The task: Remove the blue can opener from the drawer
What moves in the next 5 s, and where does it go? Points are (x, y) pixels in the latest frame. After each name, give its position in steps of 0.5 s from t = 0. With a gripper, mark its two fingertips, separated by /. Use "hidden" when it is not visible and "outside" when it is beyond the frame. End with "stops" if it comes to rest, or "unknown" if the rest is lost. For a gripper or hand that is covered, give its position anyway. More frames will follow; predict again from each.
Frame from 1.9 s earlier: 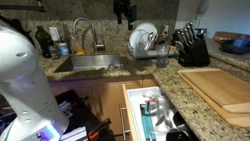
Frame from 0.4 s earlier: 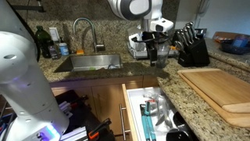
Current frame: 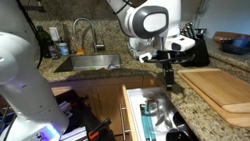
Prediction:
gripper: (169, 89)/(166, 78) (163, 106)/(164, 95) (155, 115)/(160, 105) (132, 111)/(144, 105) (128, 102)/(141, 98) (133, 97)/(147, 93) (143, 96)/(157, 92) (147, 102)/(162, 97) (147, 112)/(162, 107) (135, 113)/(150, 110) (134, 112)/(149, 110)

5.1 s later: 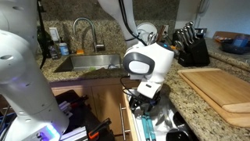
blue can opener: (148, 122) (148, 122) (148, 122) (151, 122) (155, 123) (156, 124) (157, 123) (156, 112) (164, 85) (165, 73) (175, 58)
wooden drawer with white interior: (154, 117) (154, 117) (154, 117) (156, 116) (158, 116) stops
gripper: (134, 112)/(149, 110) (137, 109)/(152, 106) (138, 108)/(153, 105) (139, 108)/(153, 106) (146, 115)/(161, 113) (147, 116)/(162, 115) (150, 116)/(159, 116) (147, 105)/(155, 104) (154, 74)/(163, 71) (154, 62)/(164, 58) (164, 52)/(172, 47)

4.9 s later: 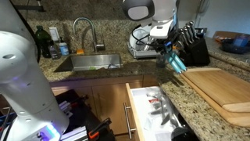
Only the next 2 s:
blue can opener: (173, 59) (186, 50) (222, 47) (224, 66) (226, 85)
gripper: (162, 54)/(170, 50) (173, 49)/(180, 43) (205, 47)/(214, 40) (212, 64)/(220, 57) (213, 82)/(222, 76)

